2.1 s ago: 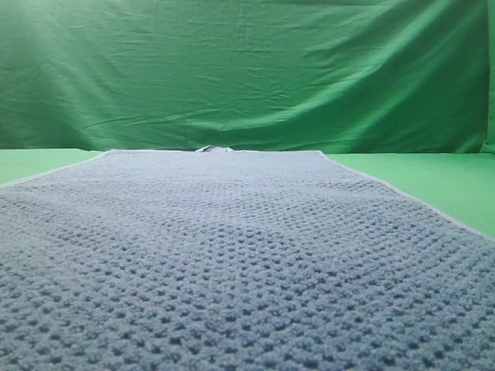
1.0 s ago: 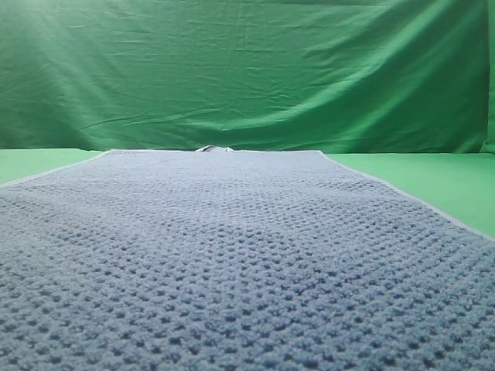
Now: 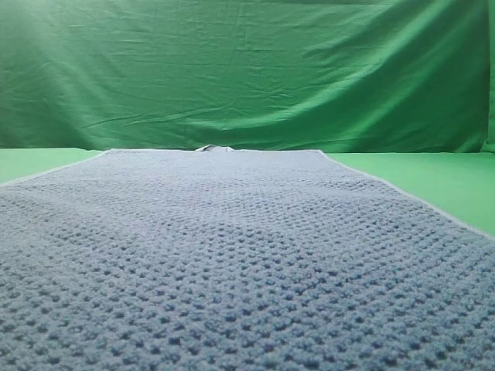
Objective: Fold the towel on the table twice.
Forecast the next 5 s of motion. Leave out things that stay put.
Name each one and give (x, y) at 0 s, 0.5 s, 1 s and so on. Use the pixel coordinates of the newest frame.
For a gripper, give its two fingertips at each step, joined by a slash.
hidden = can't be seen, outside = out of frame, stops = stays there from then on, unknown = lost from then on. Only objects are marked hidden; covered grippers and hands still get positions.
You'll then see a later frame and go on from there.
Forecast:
left gripper: outside outside outside outside outside (6, 123)/(19, 121) (5, 143)/(26, 142) (0, 173)/(57, 173) (0, 184)/(54, 185) (2, 182)/(41, 185) (34, 153)/(47, 154)
right gripper: outside outside outside outside outside (373, 134)/(383, 134) (353, 162)/(390, 160) (328, 186)/(405, 183) (325, 186)/(391, 184) (338, 183)/(363, 179) (340, 158)/(350, 156)

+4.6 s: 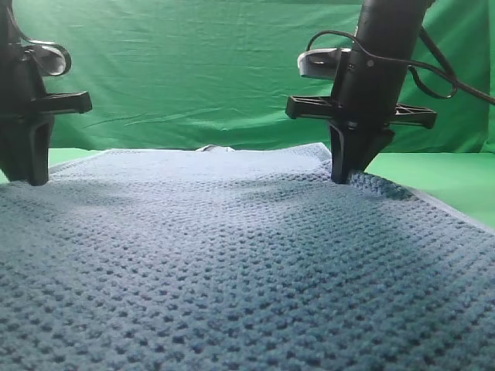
blue knitted towel: (240, 260) (241, 251) (228, 197) (201, 86) (207, 76) (203, 76) (213, 84) (224, 94) (229, 116) (230, 144) (230, 170)
left gripper: (22, 184)/(37, 185) (38, 141)/(50, 141) (49, 111)/(60, 112) outside outside outside outside outside outside outside (42, 116)/(53, 115)
right gripper: (340, 182)/(351, 181) (340, 148)/(350, 146) (340, 124)/(349, 122) outside outside outside outside outside outside outside (371, 122)/(381, 120)

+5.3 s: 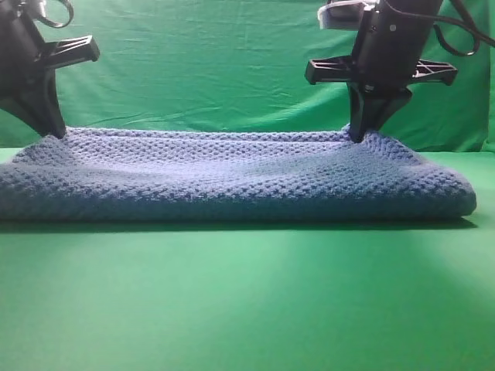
left gripper: (49, 138)/(60, 138) (12, 124)/(92, 103) outside outside outside outside outside outside outside outside outside
right gripper: (357, 141)/(366, 139) (336, 106)/(408, 103) outside outside outside outside outside outside outside outside outside

